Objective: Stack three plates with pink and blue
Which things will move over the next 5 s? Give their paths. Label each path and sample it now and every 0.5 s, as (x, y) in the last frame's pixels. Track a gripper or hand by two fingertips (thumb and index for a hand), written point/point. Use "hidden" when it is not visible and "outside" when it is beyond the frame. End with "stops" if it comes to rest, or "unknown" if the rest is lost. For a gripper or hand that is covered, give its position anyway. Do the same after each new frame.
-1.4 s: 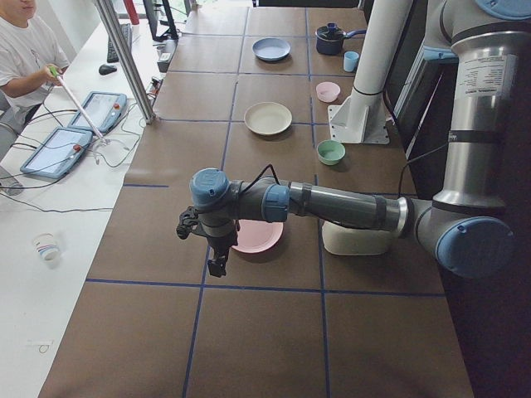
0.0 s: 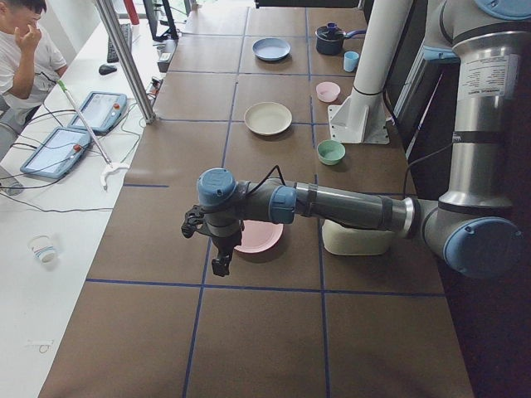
pink plate: (256, 233) (256, 226) (256, 219) (256, 216) (256, 216) (260, 183) (265, 142) (270, 102) (269, 114) stops
hand on the left: (18, 30)/(30, 25) (19, 30)/(31, 24) (20, 29)/(32, 23) (22, 30)/(33, 23) (24, 32)/(35, 24) (33, 41)/(43, 37) (43, 52)/(51, 52) (53, 62)/(60, 68) (58, 73)/(63, 77) (60, 76)/(65, 79) (61, 77)/(66, 80)
robot's left gripper: (227, 273)/(238, 246) (237, 275)/(246, 248) (244, 266)/(248, 241) (250, 267)/(253, 245) (251, 256)/(251, 253) (250, 235)/(250, 234) (242, 170)/(242, 169) (260, 127)/(261, 127) (268, 127)/(269, 124) (252, 128)/(255, 112) (247, 128)/(251, 108)
robot's right gripper: (254, 13)/(253, 7) (255, 15)/(253, 9) (256, 19)/(253, 14) (257, 20)/(254, 15) (257, 20)/(254, 15) (256, 20)/(253, 15) (256, 21)/(253, 16) (256, 21)/(253, 16) (256, 22)/(253, 17) (256, 30)/(254, 25) (264, 44)/(263, 39)

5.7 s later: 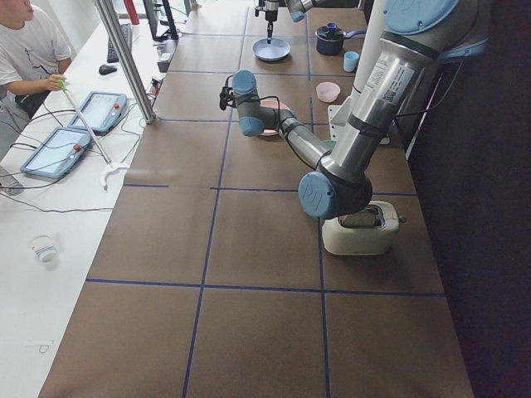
blue plate: (271, 49) (270, 50) (268, 52) (268, 72) (267, 92) (268, 100) (270, 106) (270, 110) (269, 112) stops
hand on the left: (61, 76)/(66, 80) (60, 76)/(65, 80) (60, 76)/(65, 79) (78, 72)/(84, 71) (96, 69)/(102, 64) (100, 69)/(106, 63) (101, 70)/(107, 64) stops
robot's left gripper: (248, 126)/(252, 107) (249, 125)/(252, 106) (250, 123)/(253, 103) (249, 120)/(252, 100) (246, 119)/(248, 98) (245, 119)/(248, 98) (245, 118)/(248, 98) (245, 119)/(248, 98) (235, 136)/(238, 115) (214, 186)/(223, 165) (196, 233)/(212, 210)
robot's right gripper: (266, 47)/(266, 45) (265, 46)/(265, 45) (263, 45)/(263, 45) (254, 55)/(254, 55) (261, 88)/(262, 88) (268, 102)/(269, 102) (268, 101)/(268, 101) (267, 101)/(267, 101) (257, 80)/(260, 80) (247, 43)/(247, 39) (251, 9)/(249, 2)

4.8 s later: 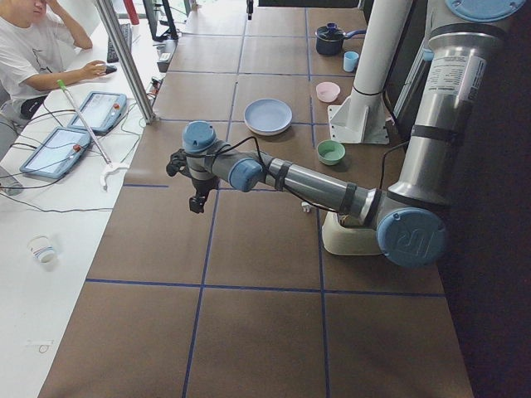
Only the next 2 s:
robot's left gripper: (202, 211)/(215, 190) (200, 257)/(215, 232) (212, 274)/(223, 246) (218, 280)/(227, 252) (224, 285)/(233, 257)
robot's right gripper: (247, 24)/(245, 18) (256, 4)/outside (259, 4)/outside stops

